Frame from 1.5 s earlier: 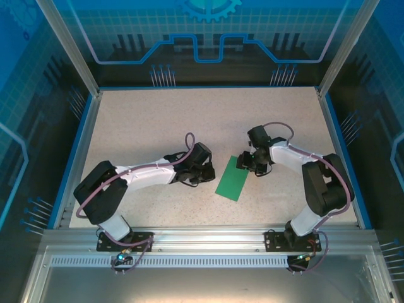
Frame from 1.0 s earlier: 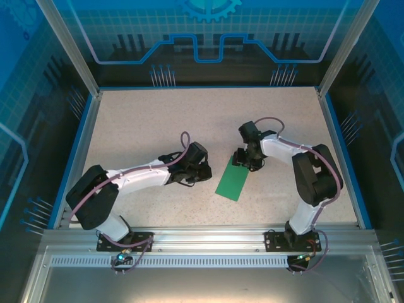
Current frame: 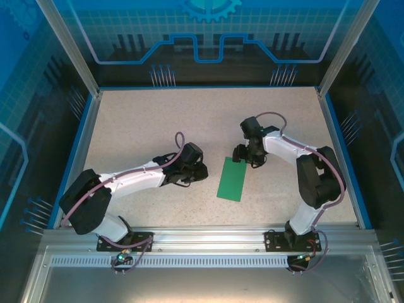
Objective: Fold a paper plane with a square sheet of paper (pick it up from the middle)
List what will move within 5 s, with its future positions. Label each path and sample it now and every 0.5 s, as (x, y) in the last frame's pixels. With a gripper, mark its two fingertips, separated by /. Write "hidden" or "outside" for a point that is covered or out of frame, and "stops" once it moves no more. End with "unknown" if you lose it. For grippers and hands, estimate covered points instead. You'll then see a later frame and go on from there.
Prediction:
robot's left gripper: (201, 174)/(205, 173) (201, 174)/(205, 173) (201, 174)/(205, 173) (205, 180)/(211, 179) (209, 185)/(215, 183) (211, 186)/(217, 184) (212, 188)/(218, 186) (213, 190)/(219, 188) (215, 192)/(221, 190) (219, 192)/(225, 189) (222, 190)/(227, 188)
robot's right gripper: (237, 161)/(251, 163) (232, 166)/(246, 168) (229, 168)/(243, 169) (236, 182)/(242, 183) (238, 181)/(244, 184) (235, 183)/(243, 186) (233, 185)/(242, 188) stops

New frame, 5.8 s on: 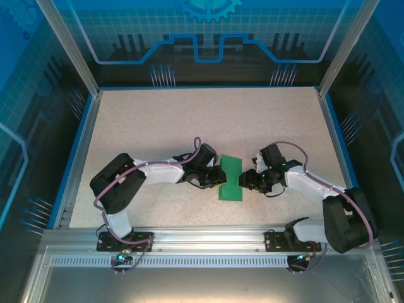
green folded paper: (230, 179) (230, 178) (216, 167) (201, 169) (213, 179) (213, 179) (213, 178) (212, 178) (212, 179) (212, 181) (212, 183)
robot's left gripper: (223, 183)/(226, 182) (224, 182)/(225, 182) (211, 169)/(212, 169) (204, 168)/(204, 168) (213, 180)/(214, 180) (214, 181)/(214, 181) (212, 179)/(212, 178) (213, 180)/(214, 180) (210, 179)/(215, 178) (188, 177)/(200, 172) (191, 183)/(196, 182)
robot's right gripper: (239, 185)/(249, 188) (239, 185)/(249, 188) (239, 178)/(249, 182) (238, 172)/(249, 176) (231, 182)/(243, 179) (214, 203)/(224, 191) (209, 197)/(218, 186) (214, 191)/(218, 186) (215, 190)/(215, 190) stops

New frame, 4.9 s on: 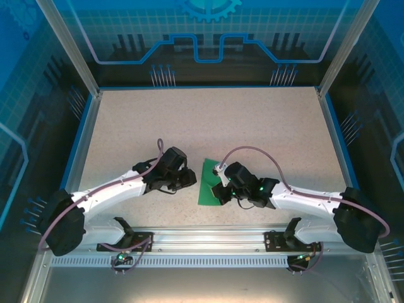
robot's left gripper: (189, 182)/(194, 180) (200, 193)/(202, 192) (205, 195)/(206, 194) (205, 200)/(206, 200) (205, 200)/(206, 199) (205, 199)/(206, 199) (205, 199)/(206, 199) (205, 195)/(208, 195) (208, 180)/(212, 179) (211, 180)/(215, 178) (209, 184)/(213, 182)

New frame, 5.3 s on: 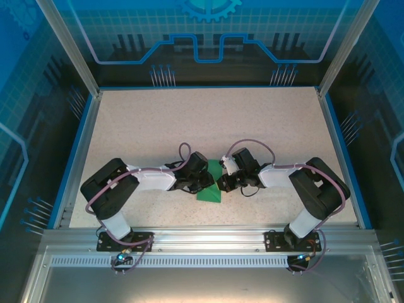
robot's left gripper: (208, 185)/(212, 183) (206, 179)/(210, 177) (204, 181)/(209, 179) (207, 177)/(212, 174) (207, 184)/(211, 181) stops
robot's right gripper: (217, 185)/(218, 185) (217, 185)/(218, 185) (217, 185)/(218, 185) (217, 185)/(218, 185) (217, 185)/(218, 185) (217, 184)/(222, 183) (214, 189)/(216, 189) (214, 194)/(215, 194) (215, 197)/(217, 196) (217, 198)/(218, 198) (218, 202)/(220, 201)

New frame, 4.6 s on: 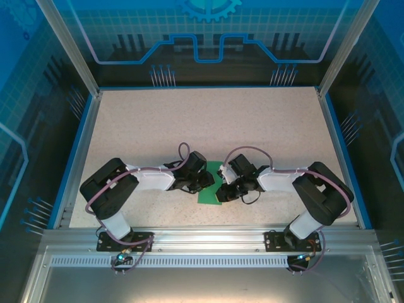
robot's right gripper: (217, 199)/(219, 199) (218, 202)/(220, 202) (223, 206)/(225, 206) (214, 198)/(216, 198) (214, 202)/(217, 202) (220, 205)/(222, 205) (222, 203)/(224, 203) (213, 196)/(215, 196) (214, 198)/(216, 198) (220, 206)/(223, 206) (215, 204)/(217, 203)

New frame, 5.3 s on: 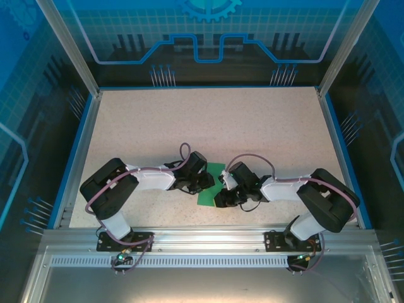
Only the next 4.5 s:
robot's left gripper: (208, 187)/(212, 185) (211, 183)/(214, 181) (213, 192)/(214, 191) (215, 195)/(217, 193) (214, 195)/(216, 194) (207, 186)/(209, 185) (204, 183)/(206, 181) (201, 179)/(204, 177) (199, 172)/(202, 170) (208, 184)/(210, 183)

